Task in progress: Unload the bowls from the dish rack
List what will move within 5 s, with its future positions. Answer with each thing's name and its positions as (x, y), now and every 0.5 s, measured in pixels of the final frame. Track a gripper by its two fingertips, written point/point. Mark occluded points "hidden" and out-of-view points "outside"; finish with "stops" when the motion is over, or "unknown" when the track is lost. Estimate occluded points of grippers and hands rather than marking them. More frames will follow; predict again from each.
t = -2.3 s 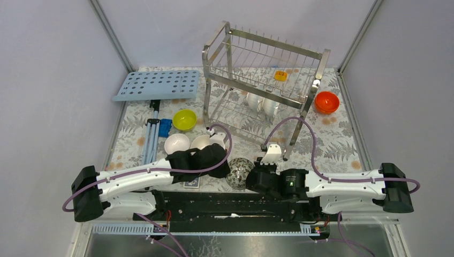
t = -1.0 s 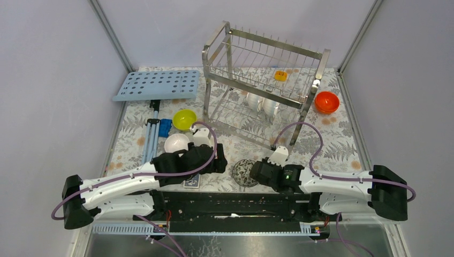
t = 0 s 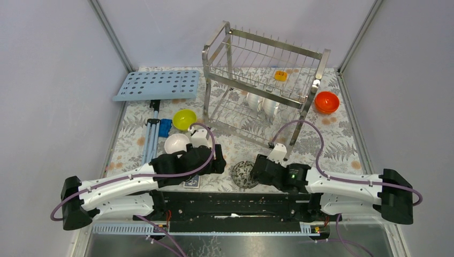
metal dish rack: (262, 88) (262, 88) (262, 88) (262, 88) (262, 88) (262, 88) (262, 88) (261, 88) (260, 87) (257, 87) (251, 87)
white bowl: (271, 106) (271, 106) (271, 106) (271, 106) (271, 106) (271, 106) (271, 106) (270, 106) (269, 106) (267, 105) (262, 105)
white bowl: (255, 100) (255, 100) (255, 100) (255, 100) (255, 100) (255, 100) (255, 100) (255, 100) (254, 100) (251, 99) (246, 99)
robot's left gripper: (207, 161)/(225, 162) (206, 157)/(224, 158) (204, 153)/(223, 154) (204, 152)/(223, 153) (207, 151)/(226, 152) (211, 152)/(229, 154) stops
robot's right gripper: (251, 173)/(262, 175) (248, 167)/(258, 162) (252, 97)/(267, 91) (343, 55)/(359, 64) (331, 110)/(337, 122) (300, 99)/(304, 108) (283, 93)/(285, 99) (279, 95)/(282, 101) (277, 94)/(278, 100) (276, 92)/(276, 98) (268, 94)/(268, 99)

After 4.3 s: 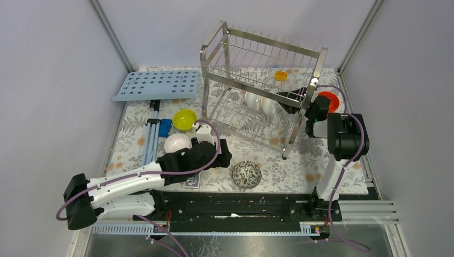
metal dish rack: (260, 87) (254, 87) stops
white bowl: (269, 106) (264, 105) (260, 104) (260, 104) (260, 104) (260, 104) (260, 103) (261, 103) (261, 102) (263, 102) (273, 103)
white bowl: (253, 99) (248, 99) stops
robot's right gripper: (276, 93)/(277, 99) (273, 92)/(273, 98) (267, 95)/(268, 100) (272, 98)/(276, 103) (264, 108)/(269, 111) (262, 105)/(266, 108) (261, 100)/(264, 102) (262, 100)/(263, 101) (263, 97)/(263, 97) (265, 95)/(265, 95) (275, 93)/(275, 93)

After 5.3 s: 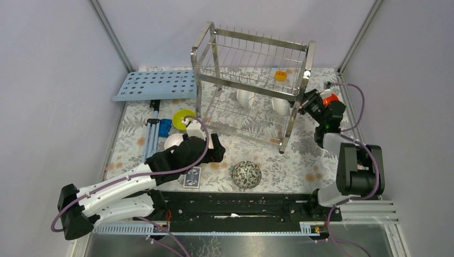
white bowl: (282, 105) (296, 120) (311, 136) (314, 148) (308, 159) (299, 161) (295, 158) hidden hidden hidden hidden
robot's left gripper: (206, 148)/(224, 149) (203, 147)/(222, 148) (203, 150)/(221, 150) (204, 151)/(222, 152) (206, 147)/(225, 147) (209, 148)/(228, 149) (216, 151)/(235, 153) (222, 150)/(240, 152) (220, 154)/(238, 155) (219, 156)/(237, 157) (218, 159)/(236, 159)
robot's right gripper: (285, 95)/(285, 95) (302, 102)/(303, 102) (309, 121)/(309, 122) (310, 134)/(311, 134) (297, 152)/(297, 152) (289, 154)/(290, 154) (287, 155)/(287, 155) (284, 155)/(285, 155) (280, 161)/(281, 161) (282, 164)/(283, 164) (279, 164)/(279, 165)

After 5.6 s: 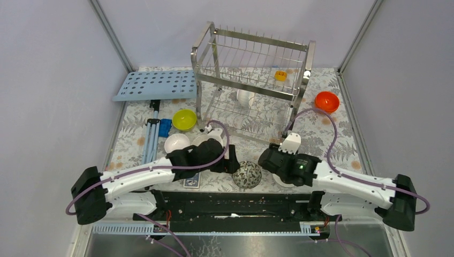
metal dish rack: (251, 85) (251, 85) (251, 85) (251, 85) (251, 85) (251, 85) (251, 85) (252, 85) (258, 82) stops
dark speckled bowl: (246, 175) (246, 175) (246, 175) (242, 175) (238, 174) stops
robot's left gripper: (222, 164)/(239, 166) (227, 170)/(240, 173) (232, 172)/(236, 173) (227, 171)/(228, 171) (218, 166)/(232, 169) (209, 141)/(228, 142) (192, 120)/(211, 117) (190, 129)/(208, 127) (189, 135)/(207, 132) (190, 135)/(208, 133) (194, 121)/(213, 119)
robot's right gripper: (267, 160)/(280, 163) (272, 162)/(283, 161) (269, 164)/(280, 164) (266, 163)/(277, 163) (267, 163)/(278, 162) (270, 152)/(282, 151) (281, 135)/(300, 137) (290, 121)/(304, 125) (299, 110)/(310, 115) (301, 103)/(315, 108) (301, 108)/(315, 114)

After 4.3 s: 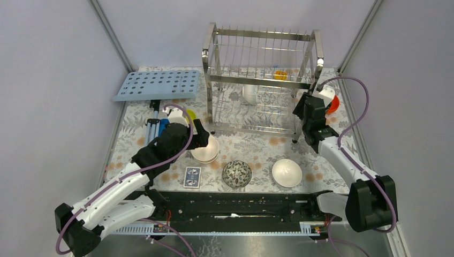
robot's left gripper: (190, 135)/(208, 133) (192, 132)/(210, 130) (195, 104)/(213, 103) (207, 103)/(214, 103) (209, 105)/(213, 105) (208, 107)/(214, 107) (197, 113)/(216, 110) (180, 123)/(198, 118) (179, 127)/(197, 122) stops
robot's right gripper: (301, 104)/(315, 110) (303, 101)/(317, 108) (296, 117)/(309, 123) (297, 125)/(304, 130) (300, 121)/(304, 124) (292, 112)/(301, 117) (265, 119)/(275, 117) (250, 117)/(259, 119) (246, 96)/(253, 100) (251, 89)/(259, 92) (247, 88)/(254, 89)

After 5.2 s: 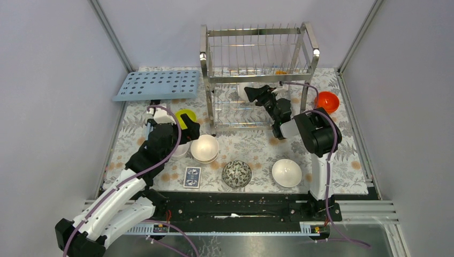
white bowl: (245, 91) (245, 91) (245, 90) (243, 89) (243, 90) (243, 92) (239, 94) (240, 100) (244, 105) (252, 116) (260, 127)
robot's right gripper: (245, 87)/(252, 89) (245, 87)/(250, 88) (245, 90)/(251, 92) (245, 89)/(248, 90) (243, 88)/(244, 89) (241, 88)/(242, 88) (241, 89)/(241, 89) (243, 93)/(243, 94) (247, 98)/(247, 99) (252, 110)/(252, 110) (256, 126)/(257, 126)

